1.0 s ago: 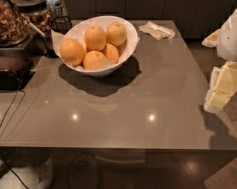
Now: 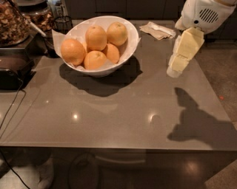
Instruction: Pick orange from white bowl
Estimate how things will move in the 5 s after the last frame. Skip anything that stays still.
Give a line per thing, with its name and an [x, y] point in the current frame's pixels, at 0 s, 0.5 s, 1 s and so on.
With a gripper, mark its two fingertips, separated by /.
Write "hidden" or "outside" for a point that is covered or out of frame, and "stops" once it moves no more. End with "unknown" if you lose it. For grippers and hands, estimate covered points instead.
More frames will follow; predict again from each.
robot gripper with yellow fingers: [173, 75]/[171, 65] [165, 68]/[163, 58] [149, 54]/[148, 45] [135, 45]/[134, 36] [123, 41]/[123, 32] [112, 39]/[112, 30] [101, 38]/[101, 29] [97, 40]/[97, 30] [92, 41]/[93, 31] [91, 43]/[92, 32] [90, 45]/[91, 33]

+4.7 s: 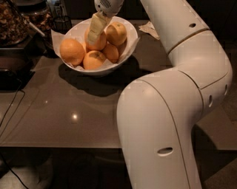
orange: [96, 38] [96, 38] [96, 38] [95, 38] [95, 37] [95, 37] [92, 31] [89, 24] [91, 25] [97, 30] [97, 32]
robot gripper with yellow fingers: [90, 44]/[91, 32] [90, 46]/[91, 34] [90, 47]/[91, 35] [90, 47]/[92, 35] [90, 46]/[92, 35] [90, 45]/[92, 35] [87, 39]/[89, 29] [85, 33]/[86, 23] [86, 34]/[88, 24] [91, 39]/[92, 29] [90, 41]/[92, 30]

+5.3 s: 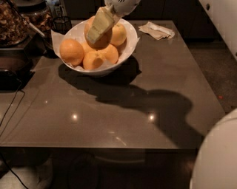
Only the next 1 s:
orange: [98, 32] [98, 44] [97, 55]
robot gripper with yellow fingers: [90, 41]/[92, 31] [88, 52]/[90, 41] [86, 63]/[88, 51]

